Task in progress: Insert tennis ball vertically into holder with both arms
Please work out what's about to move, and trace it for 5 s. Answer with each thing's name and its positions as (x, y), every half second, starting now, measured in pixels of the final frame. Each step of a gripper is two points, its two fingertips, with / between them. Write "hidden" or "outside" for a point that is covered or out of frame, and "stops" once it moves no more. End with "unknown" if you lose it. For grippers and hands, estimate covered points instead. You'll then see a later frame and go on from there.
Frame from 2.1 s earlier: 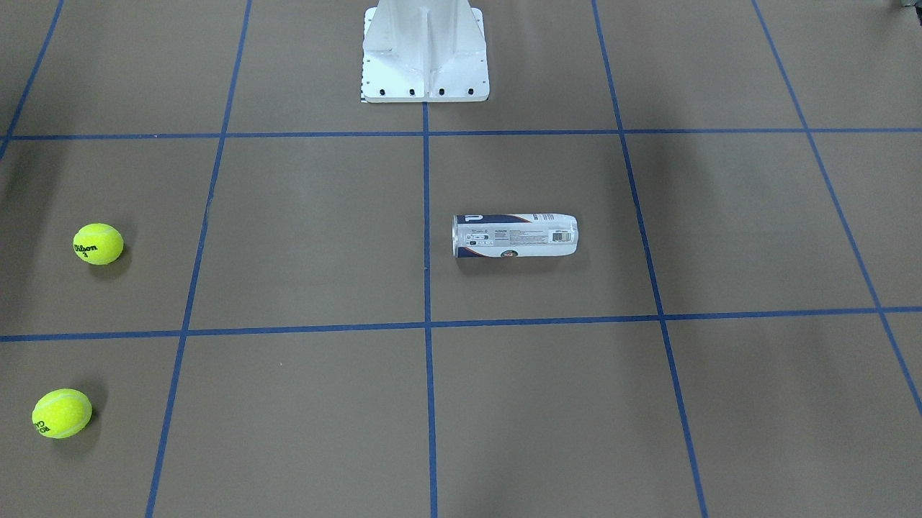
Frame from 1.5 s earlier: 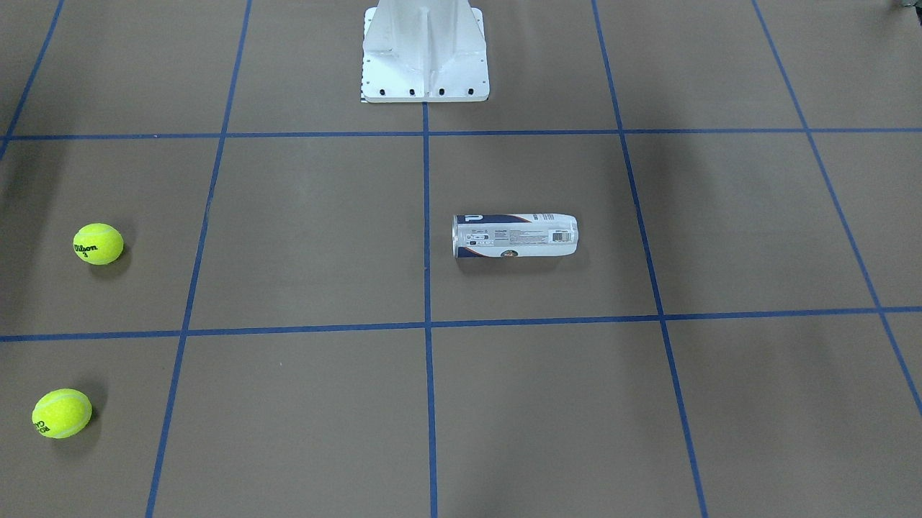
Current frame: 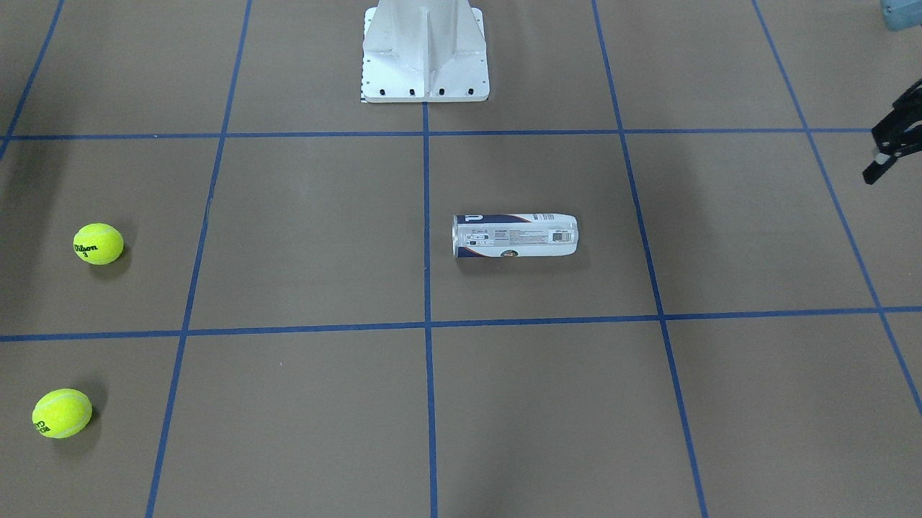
robot's left gripper: (899, 212)/(826, 182) (684, 227)/(628, 181) (556, 205)/(529, 156) (460, 229)/(449, 183) (455, 243)/(449, 197) (456, 252)/(451, 208) (459, 252)/(455, 209) (458, 247)/(454, 205) (457, 247)/(453, 206) (455, 255)/(452, 214) (455, 260)/(452, 219)

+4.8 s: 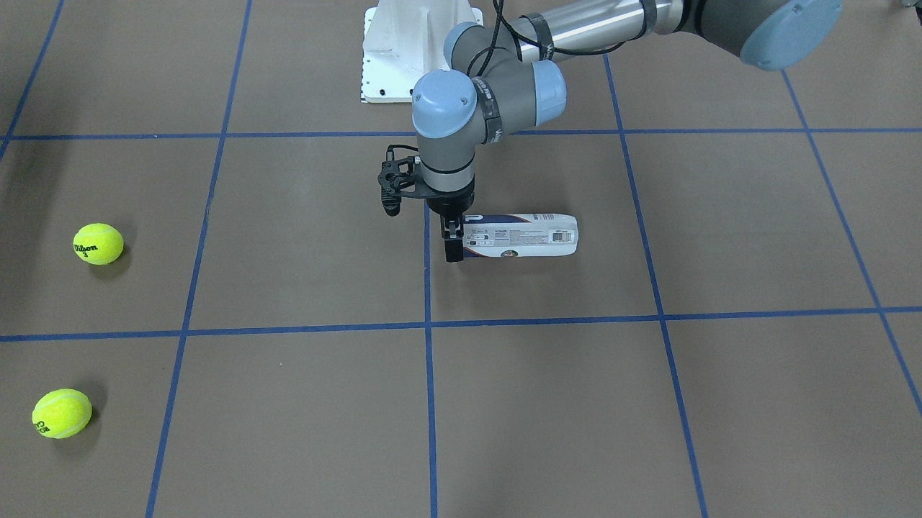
white and navy tennis ball can: (516, 236) (516, 237) (515, 238) (514, 238) (505, 239) (481, 240) (458, 240) (454, 245) (461, 248) stops
robot's left gripper: (454, 259)/(451, 217) (457, 261)/(454, 220) (457, 261)/(454, 221) (457, 261)/(454, 226) (437, 249)/(430, 213) (398, 228)/(374, 190) (438, 224)/(403, 182) (475, 245)/(441, 204) (480, 247)/(447, 207) stops

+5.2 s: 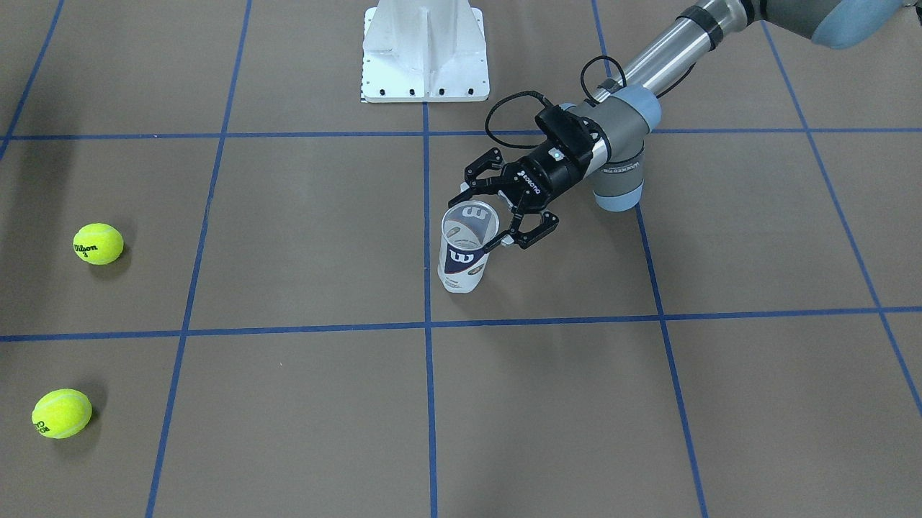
robot's left gripper: (483, 246)/(451, 208) (486, 245)/(450, 201) (486, 241)/(448, 194) (477, 220)/(437, 170) (529, 212)/(478, 164) (613, 234)/(564, 189) (618, 252)/(577, 210) (618, 261)/(578, 221) (616, 264)/(576, 225) stops
robot's right gripper: outside outside outside outside outside outside outside outside (73, 232)/(19, 237) (110, 246)/(56, 251) (117, 250)/(64, 255)

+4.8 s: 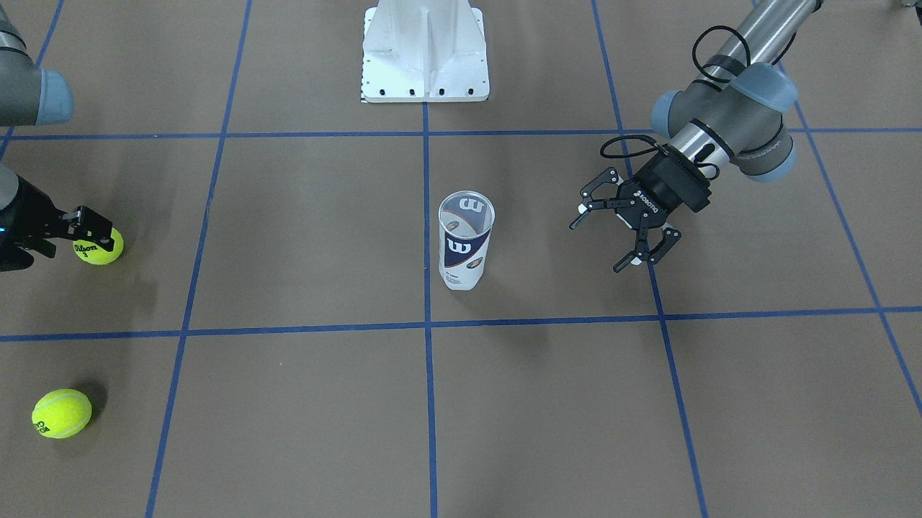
yellow Wilson tennis ball: (98, 243) (100, 243) (102, 243) (106, 243) (117, 243) (128, 242) (143, 238) (167, 230) (188, 222) (199, 216) (210, 211)
robot's left gripper: (613, 269)/(572, 229) (612, 270)/(571, 230) (611, 271)/(570, 231) (610, 271)/(569, 231) (595, 281)/(555, 241) (547, 256)/(511, 217) (515, 240)/(482, 204) (486, 246)/(453, 209) (488, 252)/(454, 216) (493, 259)/(457, 223) (488, 262)/(451, 226)
robot's right gripper: (114, 249)/(60, 255) (123, 248)/(70, 253) (130, 246)/(78, 252) (134, 249)/(97, 255) (128, 253)/(90, 263) (141, 255)/(101, 267) (172, 241)/(129, 252) (202, 230)/(159, 241) (212, 226)/(169, 237) (218, 224)/(175, 235) (227, 212)/(183, 226)

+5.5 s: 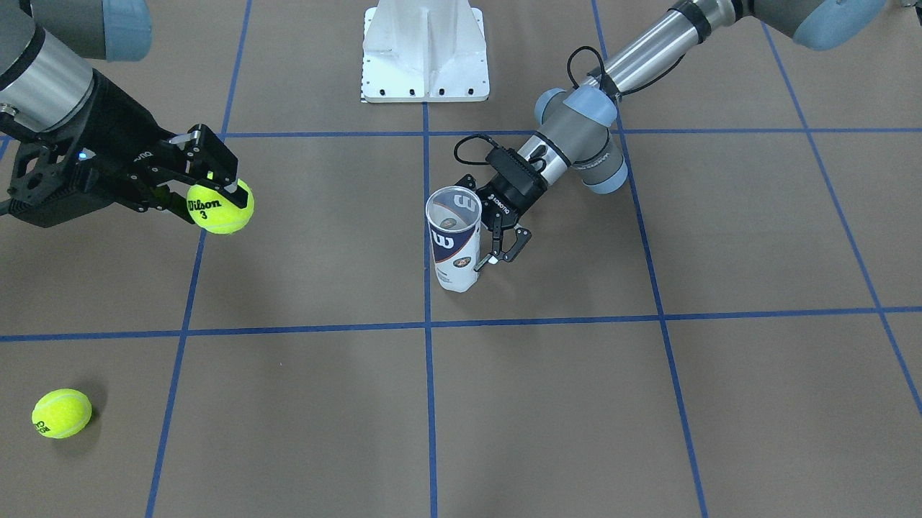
yellow Wilson tennis ball: (220, 206) (272, 189) (315, 174) (342, 163) (372, 156) (402, 154) (428, 166) (455, 203) (466, 214) stops
robot's right gripper: (245, 207)/(202, 221) (296, 192)/(252, 206) (348, 174)/(304, 189) (372, 163)/(327, 179) (396, 157)/(351, 172) (430, 153)/(385, 168) (460, 172)/(414, 186) (488, 206)/(440, 216) (494, 220)/(448, 229) (498, 217)/(452, 226) (503, 213)/(444, 225)

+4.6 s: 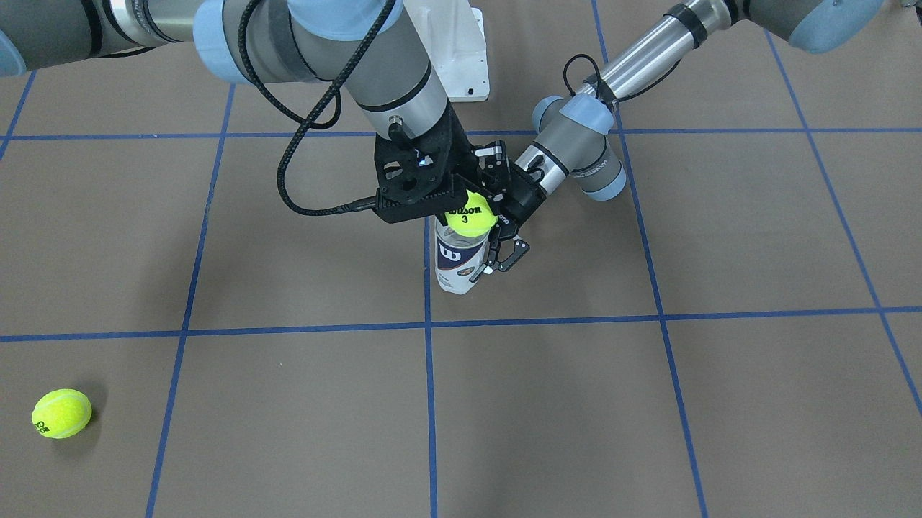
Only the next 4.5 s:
yellow Wilson tennis ball: (471, 213) (467, 220) (464, 225) (465, 225) (464, 232) (461, 249) (459, 266) stops
robot's right gripper: (498, 217)/(452, 226) (505, 212)/(441, 225) (508, 207)/(441, 221) (502, 210)/(451, 221) (477, 225)/(477, 225) (477, 225)/(477, 225) (479, 222)/(479, 222) (493, 218)/(468, 224) (499, 213)/(436, 227) (379, 272)/(313, 282)

